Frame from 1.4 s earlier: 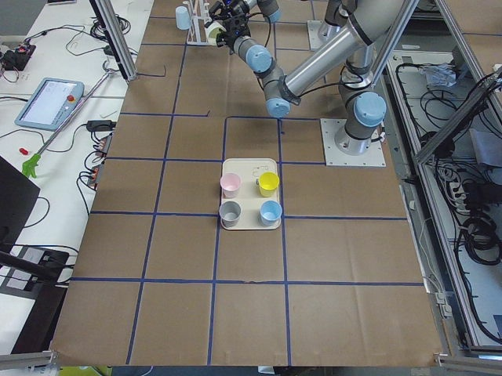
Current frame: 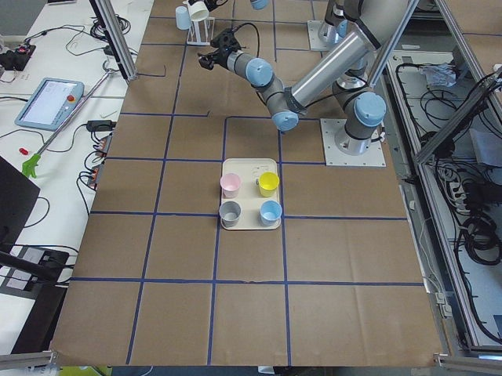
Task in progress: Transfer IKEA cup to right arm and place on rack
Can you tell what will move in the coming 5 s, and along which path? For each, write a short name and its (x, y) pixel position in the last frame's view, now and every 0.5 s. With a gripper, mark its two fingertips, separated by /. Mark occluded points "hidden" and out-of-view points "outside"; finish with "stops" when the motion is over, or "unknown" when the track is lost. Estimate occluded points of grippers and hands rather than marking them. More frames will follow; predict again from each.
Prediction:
cream white cup: (198, 11) hidden hidden hidden hidden hidden hidden (188, 2) stops
robot's left gripper: (200, 55)/(216, 42) (185, 65)/(198, 49) (186, 66)/(195, 50) (218, 69)/(222, 52) (235, 74)/(236, 57) (237, 76)/(237, 60) (233, 74)/(233, 58) (232, 70)/(232, 54) stops
robot's right gripper: (190, 5)/(195, 13) outside outside outside outside outside outside outside outside outside outside

